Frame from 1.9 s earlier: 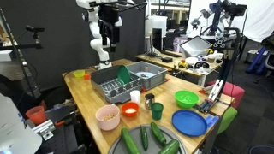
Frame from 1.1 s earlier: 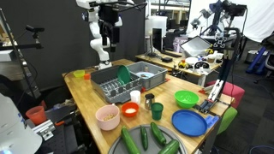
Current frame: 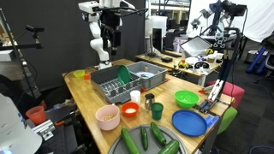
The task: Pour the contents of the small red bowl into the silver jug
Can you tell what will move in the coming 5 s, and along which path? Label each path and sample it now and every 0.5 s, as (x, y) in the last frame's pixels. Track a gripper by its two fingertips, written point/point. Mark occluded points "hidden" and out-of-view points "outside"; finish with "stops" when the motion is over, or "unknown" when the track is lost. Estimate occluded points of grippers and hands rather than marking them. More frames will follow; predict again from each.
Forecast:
gripper: (114, 55)/(106, 49) (119, 70)/(110, 62) (121, 73)/(113, 66) (122, 75)/(115, 67) (132, 88)/(124, 79) (137, 99)/(128, 91) (137, 98)/(128, 90) (142, 103)/(132, 95) (142, 110)/(131, 103) (139, 114)/(129, 107) (137, 114)/(132, 110)

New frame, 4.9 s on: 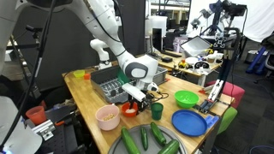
small red bowl: (130, 110) (131, 110) (132, 109) (133, 103) (134, 96) (139, 91) (145, 89) (146, 89) (148, 91) (153, 94) (156, 96)
gripper: (138, 115)/(131, 109) (136, 114)/(135, 113) (138, 115)/(137, 115) (140, 111)/(139, 110) (140, 102)/(140, 102) (143, 95)/(142, 95) (148, 94)/(147, 93) (148, 94)/(147, 93) (150, 96)/(150, 95) (157, 95)/(157, 95) (158, 99)/(158, 98)

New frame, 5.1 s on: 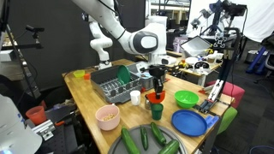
small red bowl: (156, 97) (156, 96) (155, 93) (154, 93) (154, 92) (154, 92) (154, 92) stops
gripper: (159, 99)/(158, 98) (158, 98)/(158, 98) (157, 93)/(157, 92) (157, 92)/(156, 92) (157, 91)/(157, 91) (157, 91)/(157, 91) (157, 90)/(156, 90) (158, 88)/(157, 88) stops

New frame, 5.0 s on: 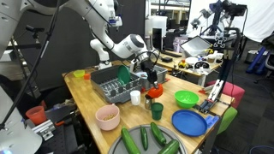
small red bowl: (155, 91) (155, 89) (156, 89) (154, 89) (153, 88) (153, 88) (153, 88) (153, 88) (151, 88) stops
gripper: (158, 88)/(157, 88) (158, 87)/(157, 87) (157, 86)/(157, 86) (155, 86)/(155, 86) (154, 84)/(154, 84) (154, 84)/(154, 85) (154, 84)/(154, 84) (154, 84)/(154, 84) (153, 84)/(153, 84) (152, 83)/(152, 83) (149, 84)/(149, 84)

